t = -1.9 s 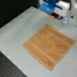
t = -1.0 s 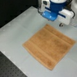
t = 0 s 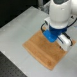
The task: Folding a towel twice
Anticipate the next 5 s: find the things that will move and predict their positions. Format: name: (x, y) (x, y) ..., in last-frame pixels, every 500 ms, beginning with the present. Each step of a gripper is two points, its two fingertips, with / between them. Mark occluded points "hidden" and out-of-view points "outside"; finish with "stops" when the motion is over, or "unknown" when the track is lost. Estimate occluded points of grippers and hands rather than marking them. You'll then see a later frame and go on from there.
gripper: (53, 39)/(61, 48) (53, 49)/(58, 59) (51, 56)/(55, 68) (49, 58)/(53, 69) (49, 59)/(52, 70) (48, 60)/(52, 71) (49, 61)/(52, 72) (49, 63)/(52, 74) (48, 62)/(50, 73) (48, 63)/(50, 73) (49, 67)/(50, 69)

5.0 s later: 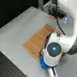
orange-brown towel: (49, 46) (49, 45) (49, 45) (50, 44) (50, 43) (51, 42) (51, 41) (52, 40) (53, 39) (54, 38) (54, 38)
gripper: (49, 67)/(50, 69) (50, 65)/(50, 66) (49, 60)/(49, 60) (49, 58)/(49, 58) (56, 52)/(56, 52) (57, 47)/(57, 47) (59, 43)/(59, 44) (62, 40)/(62, 40) (64, 37)/(64, 37) (67, 35)/(67, 35) (70, 34)/(70, 35)

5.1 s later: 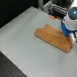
gripper: (71, 35)/(71, 35) (73, 36)/(73, 36) (72, 37)/(73, 38) (71, 35)/(73, 41) (72, 29)/(76, 37) (73, 31)/(76, 40) (71, 39)/(75, 49) (68, 42)/(73, 52) (68, 45)/(73, 55) (67, 48)/(72, 58) (65, 48)/(70, 58)

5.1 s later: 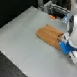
orange-brown towel: (55, 39) (55, 39) (55, 39) (55, 39) (55, 39) (55, 39) (55, 39) (55, 37) (54, 35) (53, 34) (51, 33)
gripper: (65, 48)/(70, 58) (65, 48)/(70, 58) (65, 48)/(70, 57) (65, 47)/(69, 57) (65, 48)/(69, 56) (66, 51)/(67, 52) (66, 51)/(67, 51) (66, 43)/(66, 43) (61, 37)/(62, 37) (52, 30)/(53, 30) (48, 29)/(49, 29)

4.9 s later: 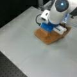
orange-brown towel: (52, 33) (50, 32) (49, 31) (47, 31) (46, 31) (46, 31) (45, 31) (46, 31) (46, 32) (47, 32) (47, 32)
gripper: (49, 29)/(50, 29) (44, 29)/(45, 29) (40, 29)/(41, 29) (37, 31)/(38, 31) (36, 33)/(37, 33) (35, 34)/(36, 34) (35, 34)/(35, 34) (34, 34)/(35, 34) (31, 32)/(37, 33) (31, 28)/(40, 30) (33, 24)/(42, 27)

